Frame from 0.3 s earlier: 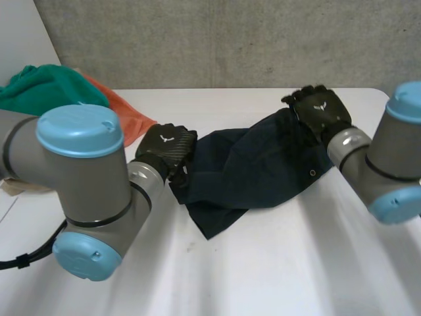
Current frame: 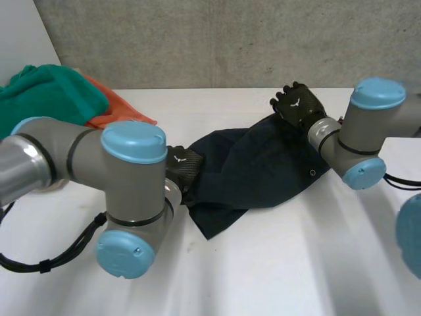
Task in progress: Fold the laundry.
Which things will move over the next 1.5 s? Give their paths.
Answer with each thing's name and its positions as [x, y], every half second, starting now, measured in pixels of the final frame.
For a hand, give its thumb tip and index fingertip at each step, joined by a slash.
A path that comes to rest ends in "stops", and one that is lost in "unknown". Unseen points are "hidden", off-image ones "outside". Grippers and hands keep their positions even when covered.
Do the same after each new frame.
dark navy shorts: [250, 170] [243, 136] [243, 172] [223, 64]
left black-gloved robot hand: [189, 199]/[197, 172] [152, 117]/[157, 100] [154, 135]/[161, 120] outside
right black-gloved robot hand: [284, 124]/[272, 103] [333, 114]/[322, 99] [323, 170]/[313, 156] [320, 53]/[313, 37]

